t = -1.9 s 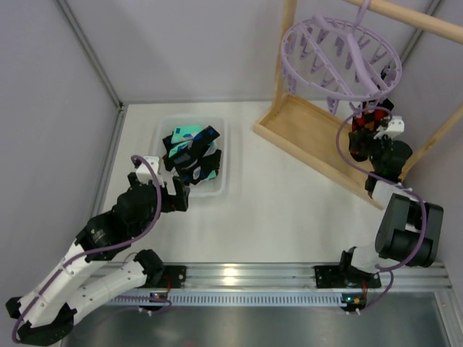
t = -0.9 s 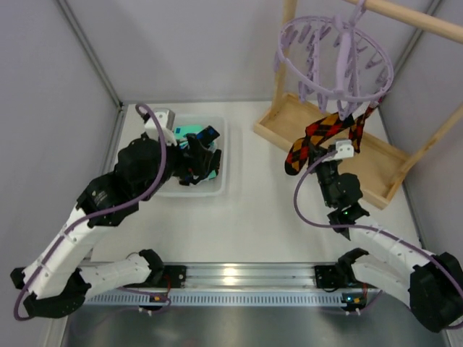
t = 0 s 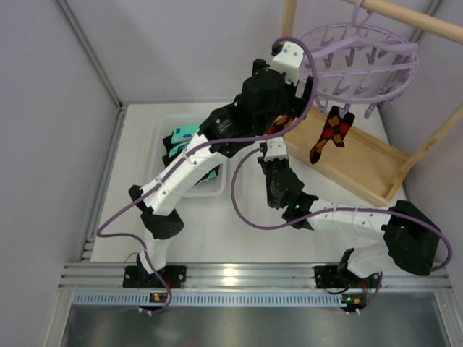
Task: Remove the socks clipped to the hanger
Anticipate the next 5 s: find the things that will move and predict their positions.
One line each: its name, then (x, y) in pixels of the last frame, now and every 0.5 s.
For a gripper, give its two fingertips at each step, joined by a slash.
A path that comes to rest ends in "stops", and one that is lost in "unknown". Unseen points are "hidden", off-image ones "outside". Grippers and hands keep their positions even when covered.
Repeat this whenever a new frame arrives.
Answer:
red and orange argyle sock: (278, 132) hidden hidden hidden (259, 150) (273, 166) (240, 150) (200, 148) (183, 155) stops
red and orange argyle sock: (332, 133) (341, 139) (332, 140) (331, 142) (329, 139) (331, 140) (326, 137) (325, 137) (330, 138) (334, 138) (330, 138)
round purple clip hanger: (357, 64) (348, 61) stops
robot's left gripper: (274, 82)/(306, 94) (285, 87)/(314, 98) (285, 87)/(307, 96) (285, 85)/(300, 91) (291, 85)/(298, 88) (245, 98)/(275, 106) (160, 148)/(193, 145) (138, 176)/(169, 171) (131, 179)/(161, 173) stops
robot's right gripper: (274, 144)/(275, 144) (271, 145)/(271, 145) (263, 140)/(263, 140) (259, 142)/(260, 142) (260, 152)/(260, 151) (281, 166)/(281, 166) (241, 145)/(242, 145) (185, 131)/(185, 130) (185, 156)/(188, 154) (196, 135)/(217, 127) (299, 155)/(325, 151)

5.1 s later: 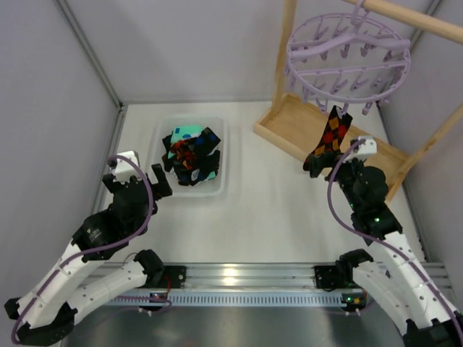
red and orange argyle sock: (329, 138) (329, 139) (318, 139) (306, 138) (292, 136) hidden hidden (288, 169) (297, 174) (263, 151) (179, 133)
robot's left gripper: (133, 179)/(163, 173) (136, 180)/(166, 174) (149, 177)/(179, 174) (231, 116)/(263, 120) (288, 94)/(318, 106) (290, 94)/(316, 107) (295, 93)/(310, 100) (299, 90)/(306, 93) (261, 99)/(291, 110) (157, 131)/(189, 125) (97, 175)/(128, 159)
robot's right gripper: (310, 154)/(337, 152) (322, 146)/(342, 145) (322, 144)/(322, 143) (299, 151)/(300, 151) (284, 149)/(284, 149) (276, 142)/(277, 142) (270, 146)/(270, 146) (272, 154)/(272, 154) (303, 167)/(304, 167) (267, 141)/(267, 141) (175, 125)/(175, 125)

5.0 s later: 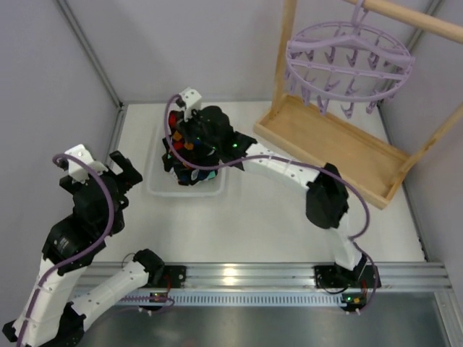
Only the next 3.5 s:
red and orange argyle sock: (178, 133) (179, 153) (182, 153) (185, 152) stops
robot's left gripper: (97, 175)/(128, 160) (107, 191)/(135, 177) (112, 192)/(140, 178) (118, 189)/(146, 176) (131, 183)/(158, 175) stops
robot's right gripper: (174, 125)/(175, 125) (180, 160)/(180, 159) (176, 153)/(188, 147) (214, 134)/(237, 123) (300, 161)/(331, 158) (350, 178)/(381, 181) (341, 179)/(373, 180) (341, 180)/(374, 182)

